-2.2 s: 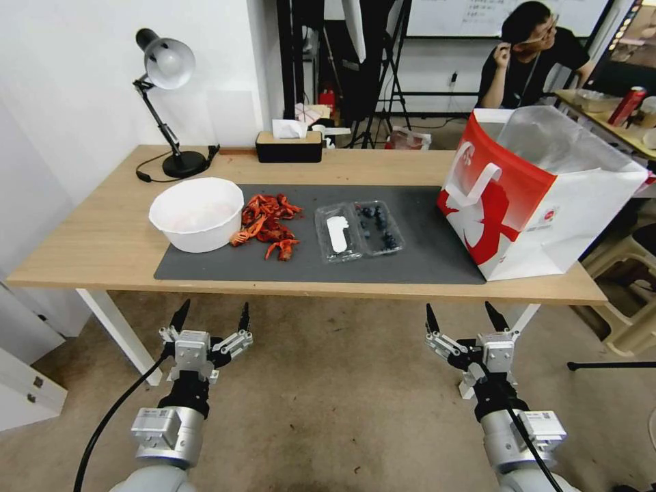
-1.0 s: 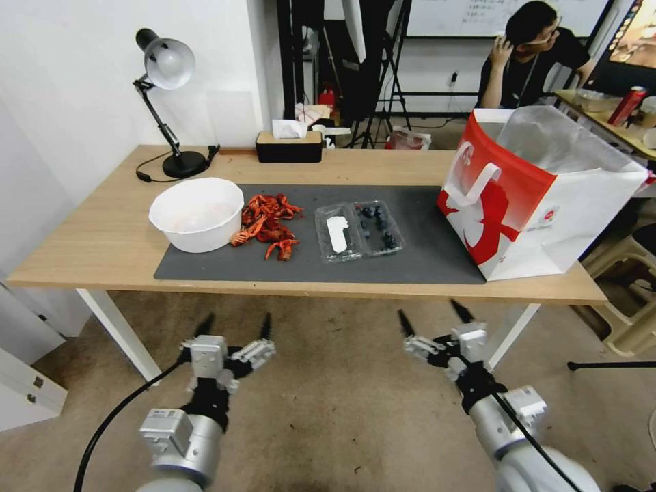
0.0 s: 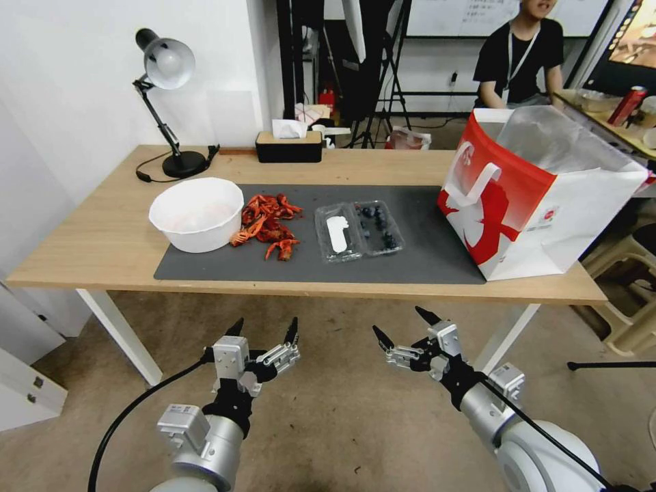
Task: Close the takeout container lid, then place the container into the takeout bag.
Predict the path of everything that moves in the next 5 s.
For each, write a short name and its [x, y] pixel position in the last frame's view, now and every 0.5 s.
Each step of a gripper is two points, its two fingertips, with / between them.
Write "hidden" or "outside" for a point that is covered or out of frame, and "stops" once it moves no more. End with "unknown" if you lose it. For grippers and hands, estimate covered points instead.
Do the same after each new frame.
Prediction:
robot's left gripper: [245, 320]/[296, 320] [241, 319]/[292, 318] [255, 322]/[304, 322] [260, 323]/[309, 323] [258, 324]/[307, 324] [265, 328]/[313, 328] [268, 330]/[317, 331] stops
robot's right gripper: [415, 308]/[375, 327] [411, 290]/[375, 294] [413, 263]/[391, 246] [433, 225]/[403, 208] [432, 211]/[391, 210] [433, 208]/[393, 215] [421, 219]/[384, 230] [418, 222]/[383, 234] [420, 224]/[385, 236] [423, 227]/[388, 238] [427, 231]/[391, 240]

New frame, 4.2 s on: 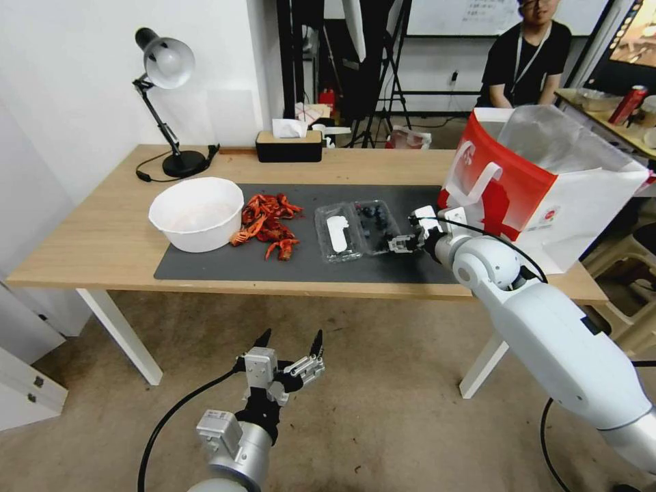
clear plastic container of blueberries: [359, 231] [364, 231] [368, 232] [373, 233] [378, 233] [383, 234] stops
robot's left gripper: [272, 331]/[321, 332] [271, 330]/[320, 331] [271, 330]/[320, 331] [272, 329]/[320, 330] [274, 330]/[322, 331] [276, 330]/[325, 331] [270, 326]/[319, 327] [269, 324]/[317, 324] [265, 323]/[314, 324] [245, 314]/[292, 313] [248, 277]/[290, 282]
robot's right gripper: [421, 224]/[387, 236] [424, 228]/[389, 238] [431, 232]/[394, 241] [438, 240]/[400, 247] [437, 244]/[399, 251] [437, 218]/[397, 224] [447, 214]/[404, 225] [491, 267]/[444, 274] [480, 310]/[437, 316] [471, 305]/[428, 312] [468, 311]/[424, 320]

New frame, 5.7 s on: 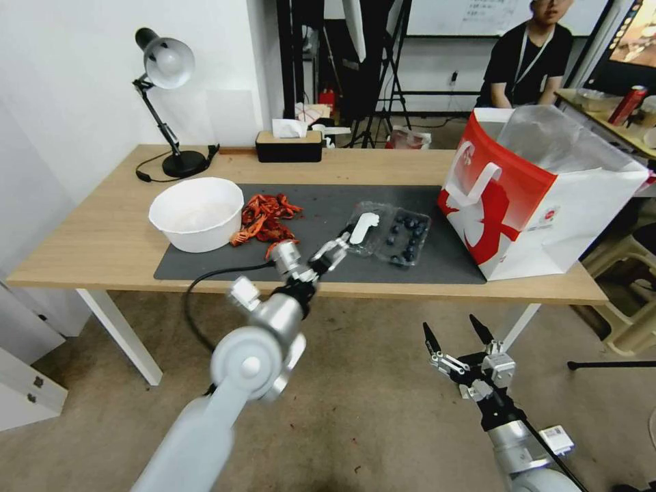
clear plastic container of blueberries: [384, 234] [384, 234] [384, 234] [384, 234] [385, 233] [386, 231] [386, 230] [389, 227] [400, 229] [411, 232] [415, 232]
robot's left gripper: [311, 252]/[338, 234] [356, 242]/[380, 214] [364, 253]/[388, 225] [366, 260]/[390, 233] [365, 258]/[390, 231] [365, 256]/[389, 229] [368, 249]/[391, 221] [371, 244]/[394, 216] [378, 237]/[403, 212] [392, 234]/[418, 211] [403, 230]/[431, 209]

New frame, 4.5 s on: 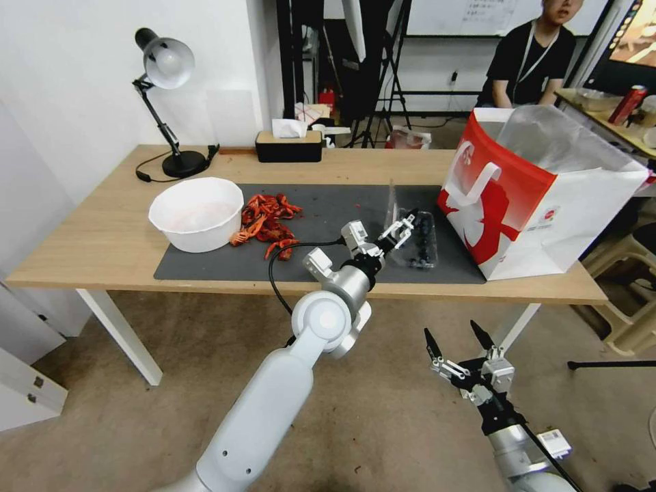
robot's left gripper: [392, 234]/[418, 211] [403, 230]/[431, 209] [412, 225]/[441, 204] [419, 221]/[442, 202] [426, 215]/[437, 206] [426, 220]/[437, 211] [421, 227]/[429, 219] [424, 229]/[424, 229] [431, 238]/[431, 238] [434, 252]/[435, 251] [430, 252]/[430, 252]
robot's right gripper: [469, 321]/[426, 330] [470, 321]/[427, 330] [470, 322]/[426, 331] [467, 323]/[423, 333] [465, 323]/[421, 334] [463, 325]/[418, 336] [460, 327]/[415, 339] [457, 327]/[413, 339] [458, 328]/[413, 340] [458, 324]/[414, 336] [460, 303]/[421, 312]

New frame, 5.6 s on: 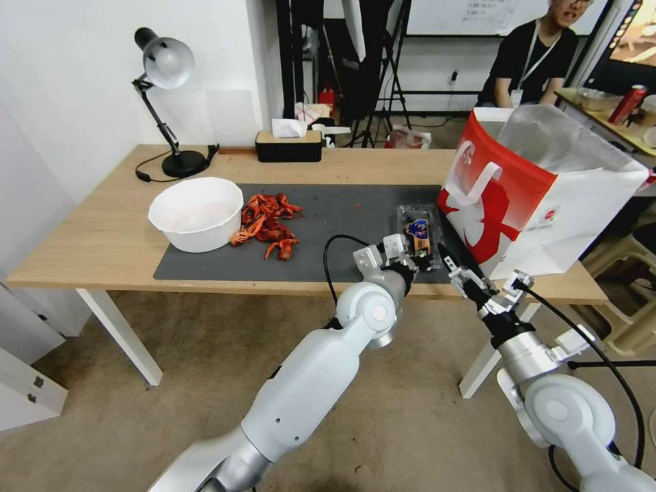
robot's left gripper: [428, 250]/[428, 250] [429, 250]/[430, 250] [428, 252]/[428, 252] [428, 252]/[428, 252] [430, 253]/[431, 253] [428, 251]/[428, 251] [428, 250]/[429, 250] [431, 250]/[431, 250] [431, 248]/[432, 248] [420, 245]/[420, 245] [386, 240]/[386, 240]
robot's right gripper: [462, 257]/[441, 246] [448, 249]/[428, 229] [448, 253]/[420, 233] [447, 247]/[419, 227] [461, 246]/[429, 229] [460, 253]/[428, 236] [442, 250]/[413, 232] [438, 248]/[412, 231] [432, 244]/[420, 236] [437, 241]/[434, 239] [438, 243]/[435, 241]

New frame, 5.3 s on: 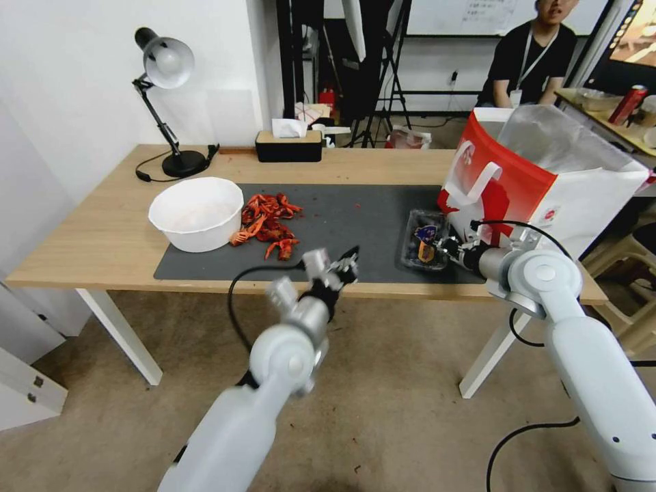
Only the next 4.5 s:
clear plastic container of blueberries: [424, 241] [423, 243] [421, 243] [414, 236] [417, 175] [482, 88] [537, 50] hidden hidden hidden
robot's left gripper: [357, 250]/[358, 250] [265, 269]/[291, 272] [235, 300]/[280, 306] [231, 302]/[276, 306] [227, 308]/[272, 311] stops
robot's right gripper: [434, 246]/[431, 244] [430, 244]/[427, 242] [432, 246]/[429, 244] [426, 244]/[424, 242] [410, 189]/[408, 188] [491, 87]/[488, 85] [591, 60]/[589, 58] [560, 121]/[557, 119] [555, 142]/[538, 127] [540, 126]/[509, 102]

